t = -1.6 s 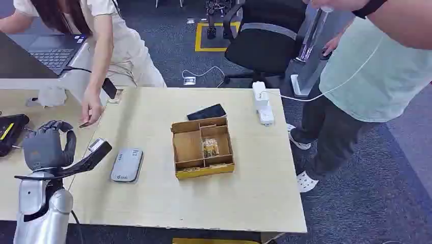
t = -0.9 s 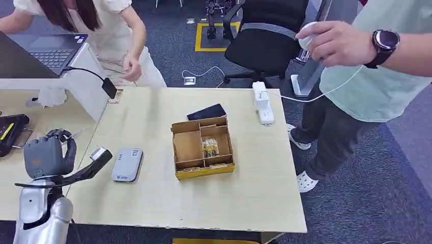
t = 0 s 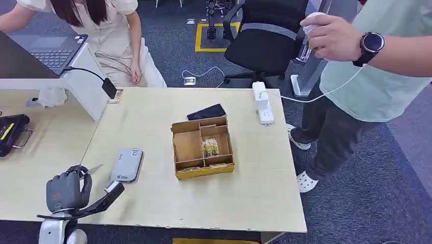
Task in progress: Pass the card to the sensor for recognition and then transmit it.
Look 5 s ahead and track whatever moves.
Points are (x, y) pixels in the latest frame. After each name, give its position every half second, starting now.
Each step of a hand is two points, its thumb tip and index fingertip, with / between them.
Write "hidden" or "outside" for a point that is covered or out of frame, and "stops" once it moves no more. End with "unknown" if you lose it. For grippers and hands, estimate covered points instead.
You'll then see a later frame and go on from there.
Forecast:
white ID card: (93, 169) (114, 172) (127, 173) (112, 168) (112, 167) (121, 167) (131, 167) (101, 142) (79, 121) (92, 114) (112, 108)
grey robot hand: (87, 175)/(86, 170) (107, 178)/(106, 173) (120, 178)/(120, 173) (107, 169)/(107, 165) (108, 168)/(107, 163) (118, 170)/(118, 165) (129, 173)/(128, 168) (97, 150)/(95, 145) (76, 128)/(72, 124) (76, 145)/(75, 130) (73, 180)/(76, 147)
seated woman's hand: (132, 79)/(134, 84) (132, 80)/(134, 85) (132, 80)/(134, 86) (132, 80)/(134, 86) (132, 79)/(134, 85) (133, 78)/(134, 83) (134, 76)/(134, 82) (123, 69)/(126, 78) (93, 92)/(100, 104) (91, 106)/(98, 116) (112, 99)/(120, 106)
standing man's hand with watch: (311, 20)/(300, 24) (313, 29)/(302, 33) (312, 36)/(301, 39) (297, 33)/(287, 35) (290, 26)/(279, 27) (287, 16)/(275, 17) (284, 7)/(272, 6) (287, 2)/(276, 2) outside outside outside

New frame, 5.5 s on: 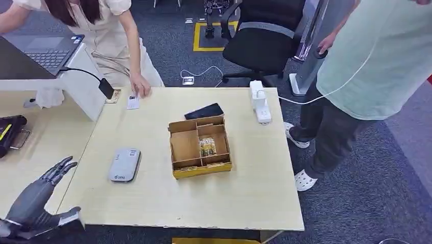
grey robot hand: (70, 215)/(77, 163) (106, 219)/(113, 172) (143, 224)/(148, 181) (174, 230)/(182, 189) (189, 222)/(197, 180) (194, 211)/(199, 170) (183, 202)/(184, 164) (177, 200)/(178, 161) (181, 198)/(182, 158) (185, 195)/(186, 155) (184, 191)/(184, 151)
seated woman's hand: (134, 92)/(141, 97) outside outside outside outside (94, 2)/(87, 3) (93, 28)/(88, 35) (114, 57)/(115, 65) (124, 75)/(127, 83) (129, 90)/(133, 98) (129, 90)/(133, 98)
standing man's hand with watch: outside outside (401, 3)/(392, 1) (394, 2)/(385, 1) (369, 2)/(360, 1) (347, 2)/(338, 3) (342, 2)/(334, 3) (347, 2)/(339, 2) (341, 2)/(334, 2) (333, 2)/(325, 3) (325, 2)/(315, 3)

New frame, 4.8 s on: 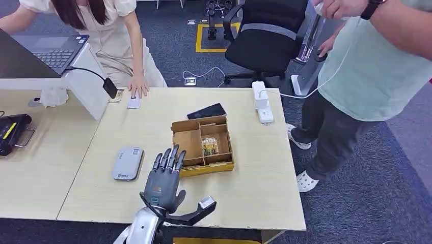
grey robot hand: (184, 191)/(184, 151) (184, 191)/(184, 151) (183, 191)/(184, 152) (183, 191)/(184, 152) (187, 190)/(188, 150) (187, 189)/(186, 149) (182, 186)/(181, 149) (181, 185)/(179, 148) (183, 185)/(182, 148) (191, 186)/(191, 148) (193, 186)/(194, 147)
standing man's hand with watch: (324, 2)/(314, 3) (327, 2)/(318, 3) (330, 2)/(322, 2) (333, 1)/(325, 2) (322, 2)/(312, 4) (311, 5)/(300, 9) (307, 5)/(296, 9) (312, 2)/(302, 3) (320, 2)/(313, 2) (320, 1)/(313, 2) (312, 2)/(303, 4)

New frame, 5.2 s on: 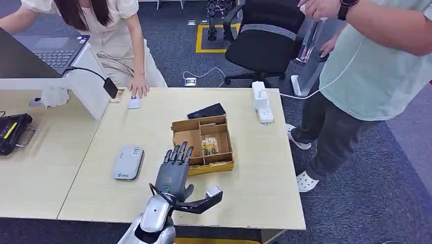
grey robot hand: (192, 185)/(192, 147) (190, 185)/(190, 148) (188, 185)/(189, 148) (192, 187)/(194, 149) (191, 184)/(192, 146) (190, 181)/(190, 144) (196, 182)/(198, 144) (195, 182)/(196, 143) (194, 181)/(194, 143) (192, 181)/(192, 143) (194, 176)/(196, 155)
standing man's hand with watch: (308, 3)/(298, 5) (306, 4)/(296, 7) (309, 2)/(300, 2) (316, 1)/(308, 1) (313, 1)/(305, 2) (310, 1)/(302, 2) (322, 1)/(314, 1) (317, 1)/(309, 1) (313, 1)/(305, 1) (308, 1)/(300, 1) (308, 2)/(301, 2)

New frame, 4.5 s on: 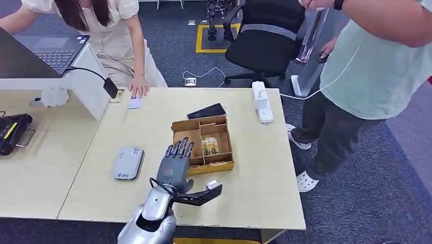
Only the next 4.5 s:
yellow card: (190, 169) (192, 169) (195, 169) (190, 164) (186, 159) (184, 153) (170, 133) (155, 113) (137, 94) (135, 96)
cardboard box with dividers: (203, 146) (202, 149) (200, 152) (197, 151) (195, 149) stops
grey robot hand: (192, 181)/(192, 143) (194, 176)/(196, 155) (195, 172)/(200, 168) (190, 168)/(193, 162) (186, 163)/(187, 156) (184, 157)/(184, 149) (170, 136)/(170, 129) (155, 115)/(155, 109) (137, 98)/(134, 91) (135, 100)/(133, 93)
seated woman's hand: (130, 90)/(133, 98) (130, 90)/(133, 98) (130, 90)/(133, 98) (130, 90)/(133, 98) (130, 90)/(133, 98) (130, 90)/(134, 97) (131, 85)/(139, 94) (132, 80)/(143, 91) (128, 83)/(140, 98) (132, 91)/(137, 99)

